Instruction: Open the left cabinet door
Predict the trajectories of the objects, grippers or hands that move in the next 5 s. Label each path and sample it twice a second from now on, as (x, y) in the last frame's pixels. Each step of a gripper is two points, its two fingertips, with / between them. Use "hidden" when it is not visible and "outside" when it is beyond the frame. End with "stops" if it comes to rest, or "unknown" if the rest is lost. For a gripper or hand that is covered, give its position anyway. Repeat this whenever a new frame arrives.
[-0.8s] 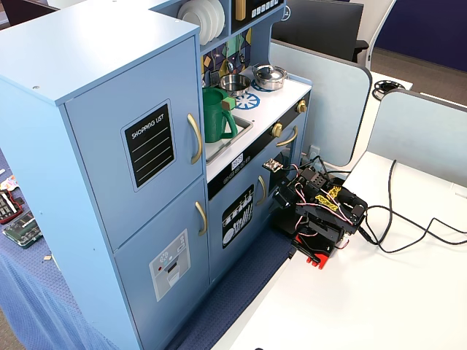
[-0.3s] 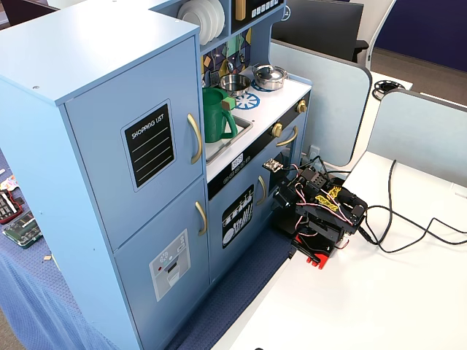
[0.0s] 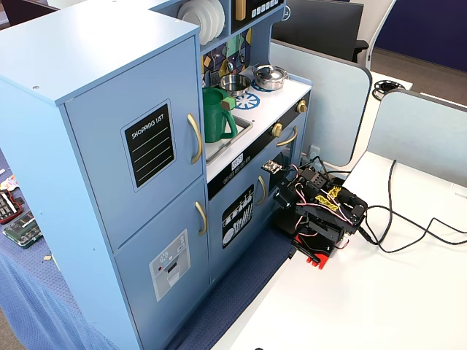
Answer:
blue cabinet door with shopping list: (142, 141) (142, 141) (142, 141) (142, 141) (143, 141) (153, 146) (154, 146) (154, 146) (156, 148) (165, 156) (167, 161)
gripper: (280, 207)/(280, 208) (243, 190)/(243, 190) (225, 159)/(224, 162) (214, 143)/(213, 151) (200, 141)/(199, 149) (202, 156)/(203, 164) (217, 150)/(218, 157) (231, 136)/(231, 140) (220, 142)/(220, 145) (217, 168)/(217, 170) (220, 155)/(220, 156)

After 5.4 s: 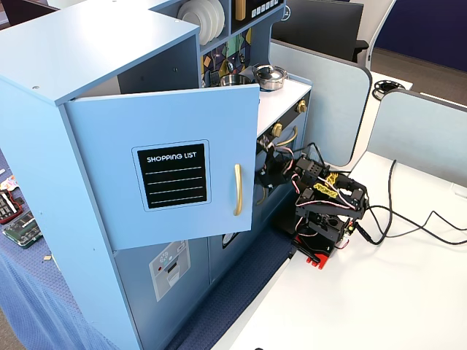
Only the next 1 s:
gripper: (250, 176)/(250, 176) (274, 205)/(274, 206) (279, 208)/(279, 209)

